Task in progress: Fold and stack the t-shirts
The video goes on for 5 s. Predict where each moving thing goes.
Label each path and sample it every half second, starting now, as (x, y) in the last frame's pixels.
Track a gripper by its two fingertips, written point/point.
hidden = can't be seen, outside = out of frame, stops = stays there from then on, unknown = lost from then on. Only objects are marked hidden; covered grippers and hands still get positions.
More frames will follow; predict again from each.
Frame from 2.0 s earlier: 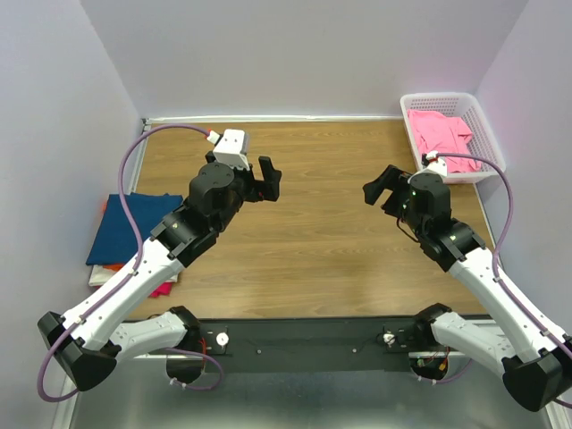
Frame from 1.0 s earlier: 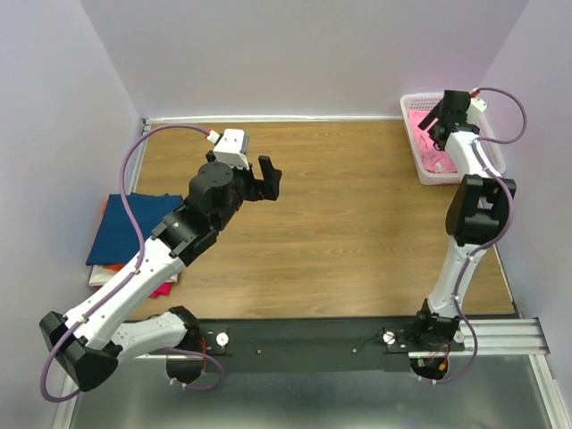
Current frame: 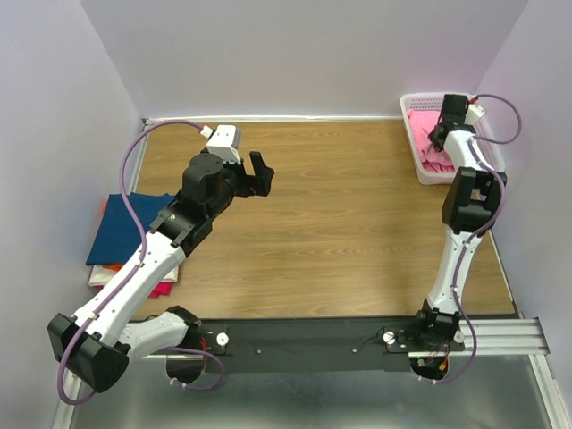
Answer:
pink t-shirt: (444, 141) (442, 130) (377, 102) (308, 136) (319, 177) (325, 202) stops
robot's left gripper: (242, 167)/(272, 170) (241, 166)/(271, 169) (237, 166)/(268, 169) (235, 171)/(265, 171) (238, 220)/(264, 213) (227, 216)/(248, 202) (228, 214)/(242, 202) (231, 205)/(234, 202) (232, 197)/(232, 197) (231, 192)/(231, 192) (230, 191)/(230, 191)
robot's right gripper: (439, 142)/(439, 142) (453, 69)/(453, 69) (374, 39)/(374, 39) (353, 66)/(353, 66) (380, 188)/(399, 196) (346, 227)/(364, 233) (350, 227)/(367, 234) (353, 224)/(370, 231) (360, 229)/(378, 236) (344, 229)/(360, 233) (344, 237)/(347, 238)

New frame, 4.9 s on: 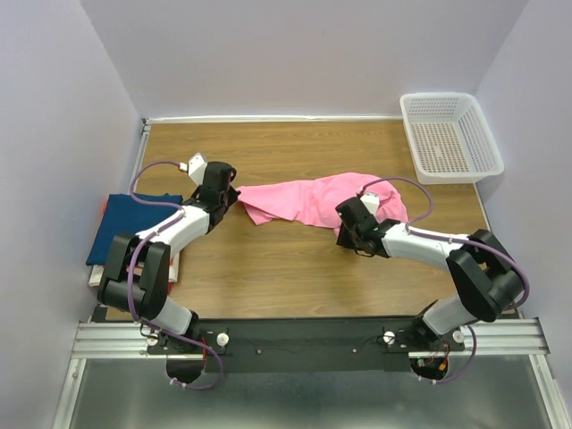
pink t-shirt: (325, 202) (320, 198) (316, 194) (299, 189) (282, 91) (294, 133) (301, 170) (301, 187) (301, 184) (301, 180) (300, 178)
robot's left gripper: (230, 191)/(230, 191) (228, 185)/(228, 185) (207, 145)/(207, 145) (206, 113)/(206, 113) (177, 1)/(177, 1) (182, 81)/(182, 81) (207, 207)/(207, 207) (206, 216)/(206, 216) (206, 210)/(206, 210) (202, 201)/(202, 201) (199, 201)/(199, 201)
robot's right gripper: (341, 238)/(351, 240) (349, 212)/(349, 212) (406, 153)/(406, 153) (376, 100)/(376, 100) (410, 8)/(410, 8) (416, 73)/(416, 73) (392, 227)/(392, 227) (389, 236)/(389, 236) (384, 202)/(384, 202) (382, 179)/(382, 179) (386, 175)/(386, 175)

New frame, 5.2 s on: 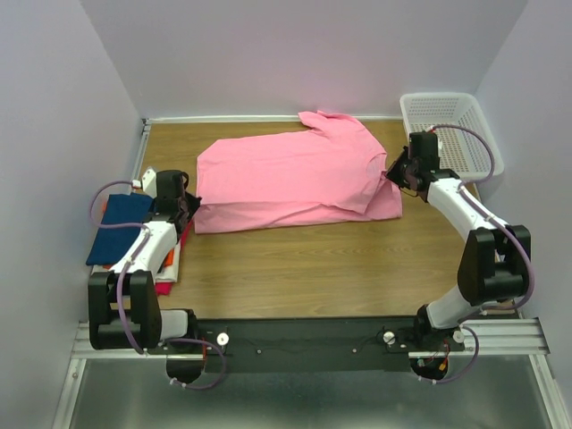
robot's left gripper: (194, 200)/(194, 200) (192, 195)/(192, 195) (194, 193)/(194, 193) (194, 192)/(194, 192) (188, 199)/(200, 183) (186, 191)/(202, 170) (188, 194)/(205, 173) (189, 193)/(206, 173) (189, 191)/(207, 171) stops
robot's right gripper: (388, 174)/(388, 174) (387, 165)/(387, 165) (384, 163)/(384, 163) (384, 152)/(384, 152) (372, 151)/(383, 158) (361, 172)/(373, 178) (349, 181)/(357, 185) (349, 178)/(357, 182) (349, 180)/(359, 185) (346, 171)/(347, 172) (340, 158)/(345, 161)

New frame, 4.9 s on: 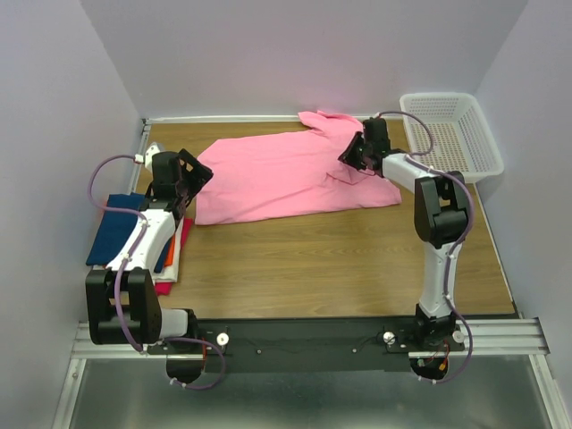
robot's left gripper: (191, 188)/(209, 170) (196, 185)/(216, 169) (194, 175)/(217, 164) (194, 175)/(219, 166) stops
robot's right gripper: (339, 159)/(342, 161) (350, 162)/(355, 164) (343, 177)/(348, 179) (340, 164)/(340, 164) (331, 160)/(332, 160) (320, 157)/(332, 158) (326, 155)/(338, 157) (329, 153)/(337, 154) (325, 157)/(335, 158) (326, 156)/(326, 156) (322, 157)/(322, 157)

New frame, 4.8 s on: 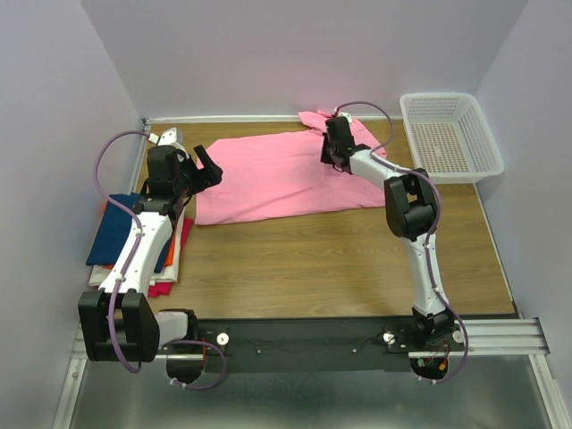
pink t-shirt: (300, 173) (300, 173) (300, 173) (300, 173) (300, 173) (300, 173) (302, 178) (305, 194) (307, 206) stops
robot's left gripper: (197, 179)/(221, 170) (197, 179)/(221, 170) (197, 179)/(221, 170) (197, 187)/(220, 176) (207, 206)/(225, 189) (209, 210)/(225, 194) (211, 213)/(223, 200) (208, 235)/(221, 221) (202, 248)/(216, 233) (200, 175)/(220, 157) (194, 171)/(214, 159)
robot's right gripper: (324, 157)/(324, 157) (318, 159)/(318, 159) (316, 162)/(316, 162) (309, 161)/(321, 160) (337, 158)/(353, 163) (360, 181)/(375, 189) (367, 196)/(381, 206) (375, 220)/(388, 232) (385, 246)/(398, 260) (373, 179)/(388, 189) (342, 175)/(354, 179)

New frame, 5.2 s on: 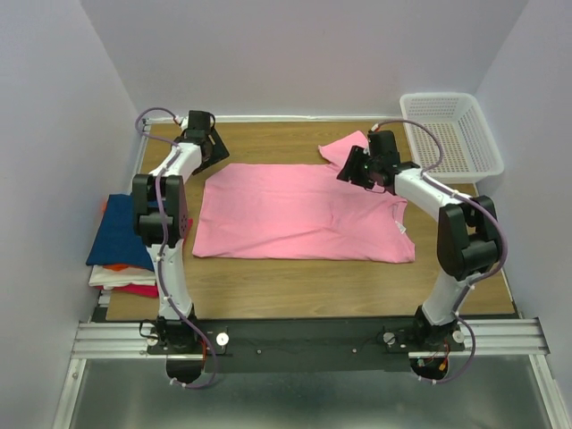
robot's left gripper: (201, 169)/(221, 158) (212, 175)/(219, 172) (218, 176)/(218, 176) (241, 191)/(241, 191) (234, 185)/(246, 182) (227, 181)/(238, 179) (232, 185)/(241, 183) (239, 181)/(241, 180) (237, 177)/(237, 177) (217, 155)/(217, 155) (211, 161)/(215, 159)

